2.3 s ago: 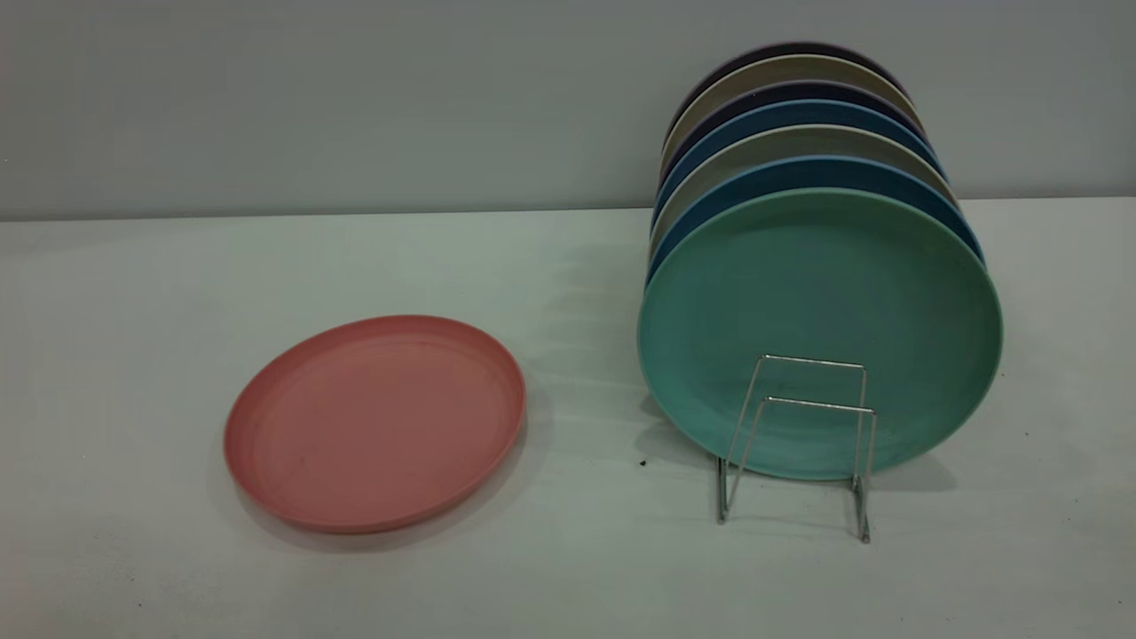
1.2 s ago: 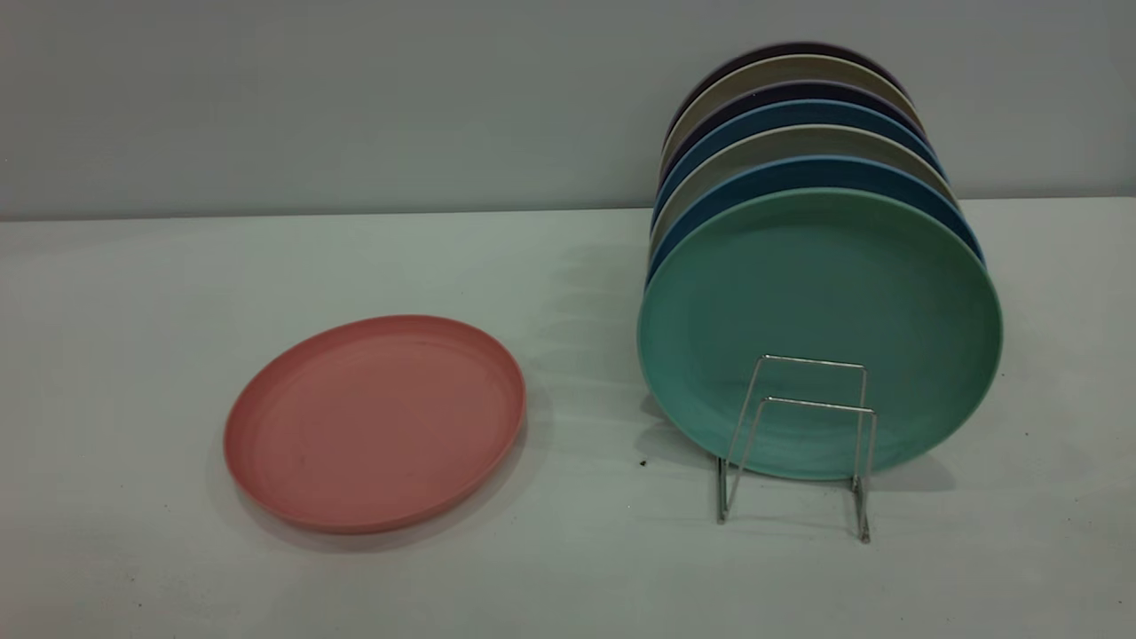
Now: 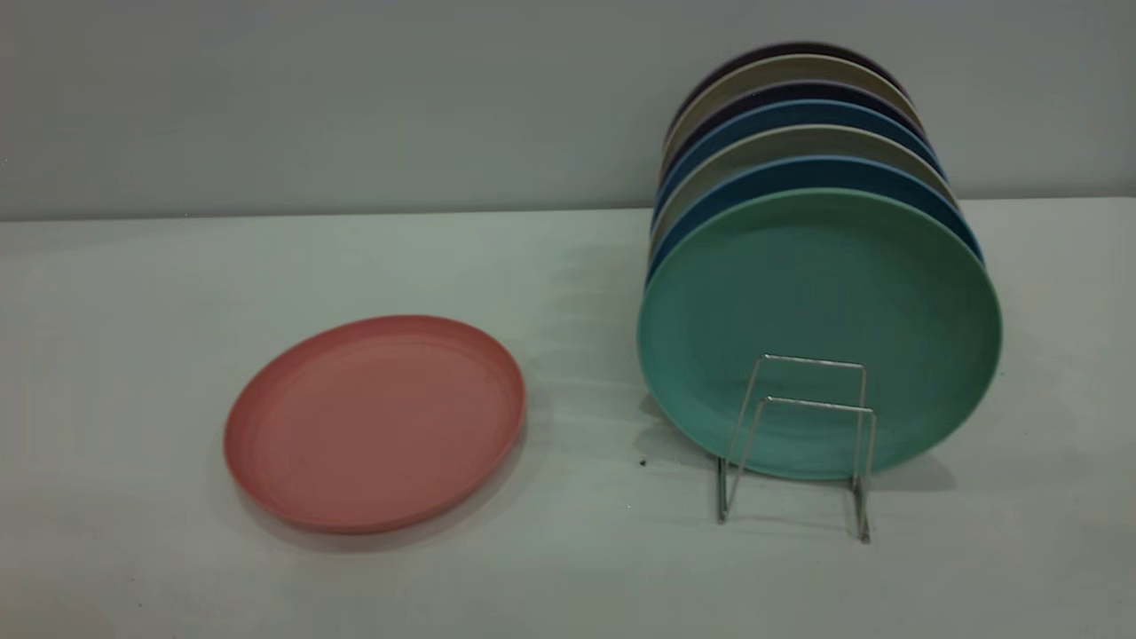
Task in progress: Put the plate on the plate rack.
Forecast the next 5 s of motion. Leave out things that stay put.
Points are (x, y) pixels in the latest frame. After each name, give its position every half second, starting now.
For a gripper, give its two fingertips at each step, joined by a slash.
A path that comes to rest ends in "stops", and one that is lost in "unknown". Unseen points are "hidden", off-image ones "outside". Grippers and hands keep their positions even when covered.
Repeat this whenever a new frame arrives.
pink plate: (376, 424) (376, 424) (376, 424) (376, 424) (376, 424) (376, 424) (377, 424) (379, 422) (381, 414) (385, 391) (385, 349)
robot's left gripper: outside outside outside (37, 234)/(66, 197) (97, 380)/(127, 348) (169, 427)/(203, 400) (193, 434)/(225, 406) (230, 429)/(263, 404) (243, 442)/(270, 422) (261, 438)/(262, 436) (256, 360)/(257, 359)

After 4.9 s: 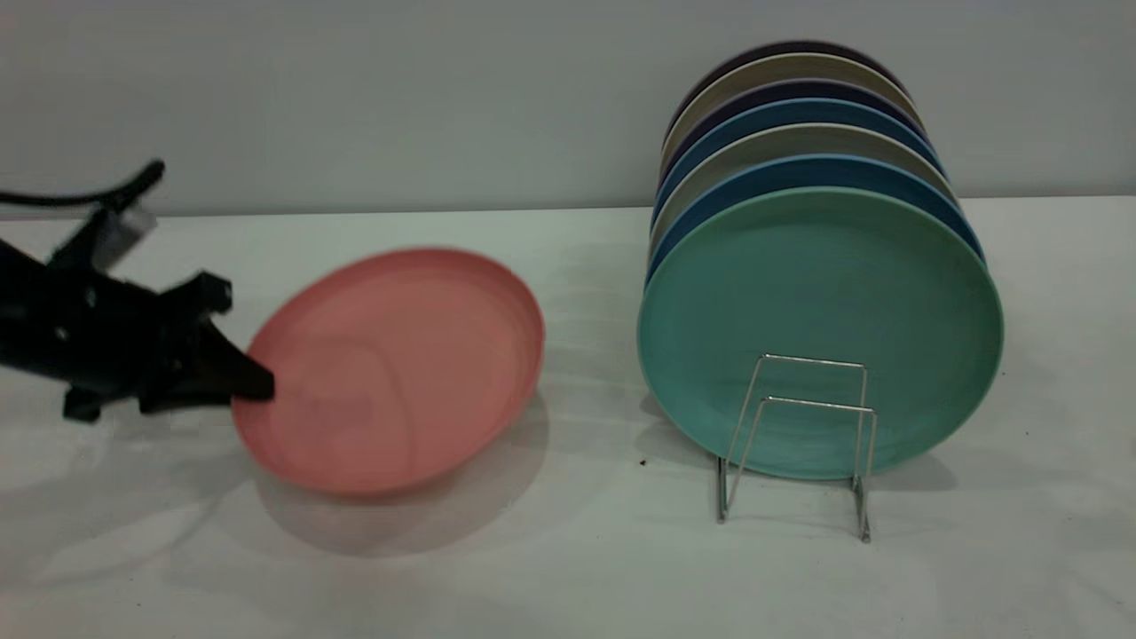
pink plate: (389, 373) (372, 261) (405, 292) (562, 399) (623, 426) (683, 453) (748, 441) (769, 428) (804, 369) (864, 232) (884, 176)
robot's left gripper: (263, 383)/(264, 383) (234, 252)/(236, 251) (247, 318)/(248, 316) (401, 397)/(403, 396) (437, 416)/(438, 416) (487, 416)/(488, 415) (538, 403)/(540, 403) (519, 408)/(551, 402) (416, 365)/(471, 344) (377, 320)/(430, 296) (377, 310)/(430, 285)
robot's right gripper: outside outside (1115, 241)/outside (941, 284)/(966, 300) (854, 399)/(900, 423) (806, 431)/(849, 455) (822, 462)/(836, 467) (857, 474)/(871, 474) (866, 396)/(878, 389) (949, 172)/(958, 155) (972, 144)/(979, 122)

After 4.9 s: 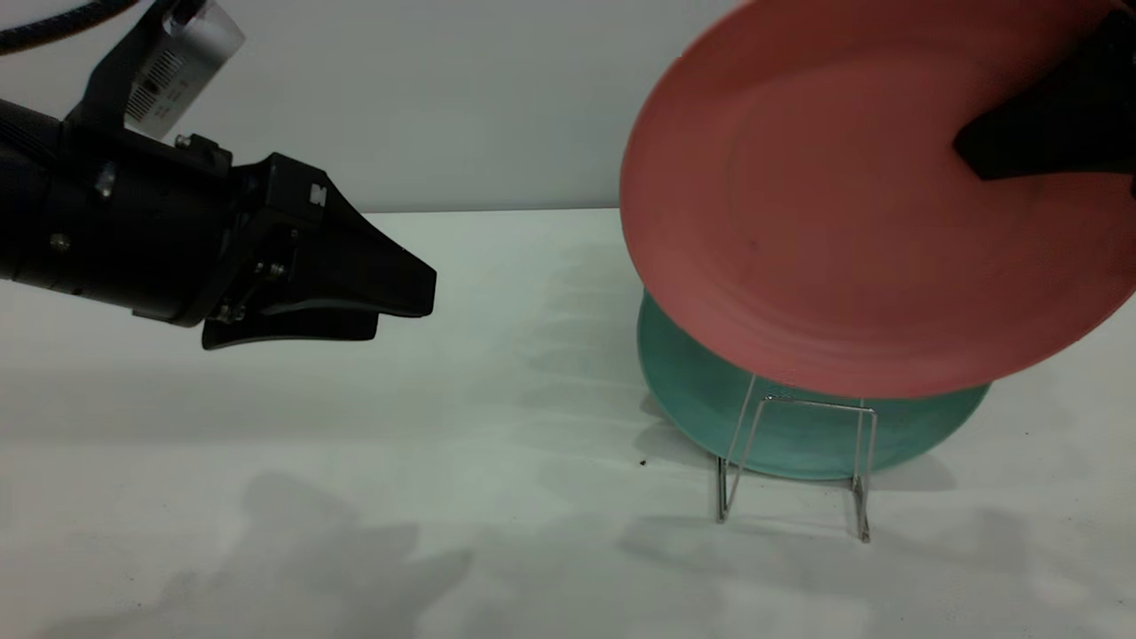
pink plate: (889, 181) (868, 163) (866, 196) (863, 229) (854, 260) (838, 288) (823, 309) (814, 322) (825, 369) stops
robot's right gripper: (974, 154)/(981, 134) (939, 134)/(946, 114) (928, 159)/(933, 140) (922, 196)/(927, 176) (913, 228)/(917, 209) (889, 250)/(893, 232) (875, 277)/(879, 260) (864, 287)/(869, 271) (857, 301)/(868, 263) (859, 275)/(872, 230) (878, 198)/(893, 149)

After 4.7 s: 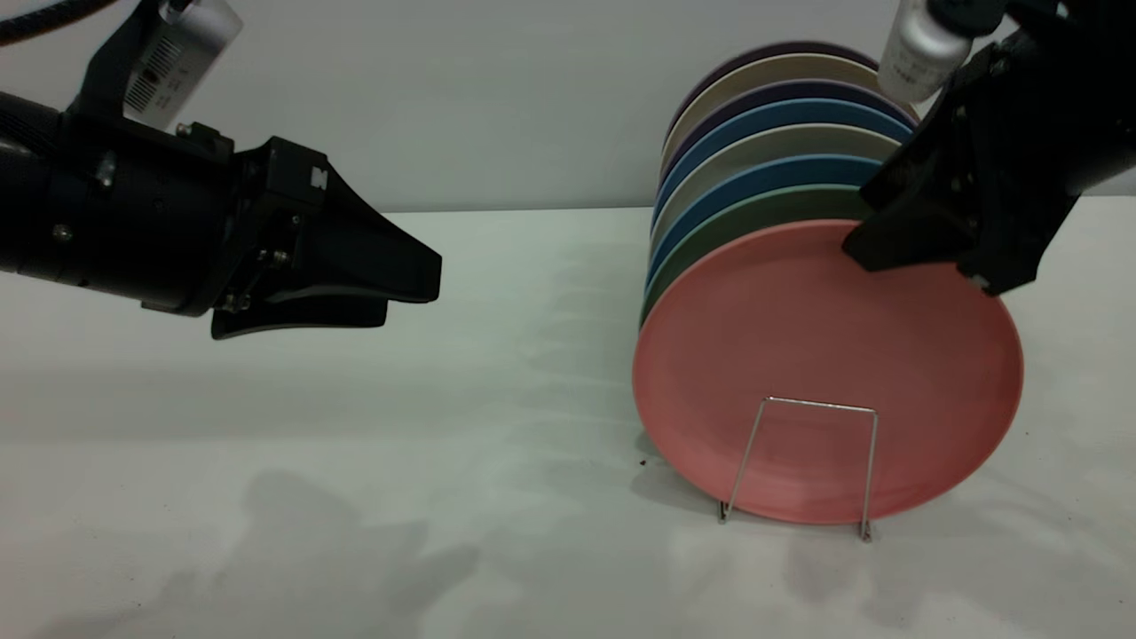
robot's left gripper: (386, 302)/(435, 277) (385, 295)/(434, 269) outside outside outside outside outside outside outside outside outside
robot's right gripper: (861, 249)/(874, 203) (893, 201)/(908, 153) (1132, 38)/outside outside outside outside outside outside outside outside outside

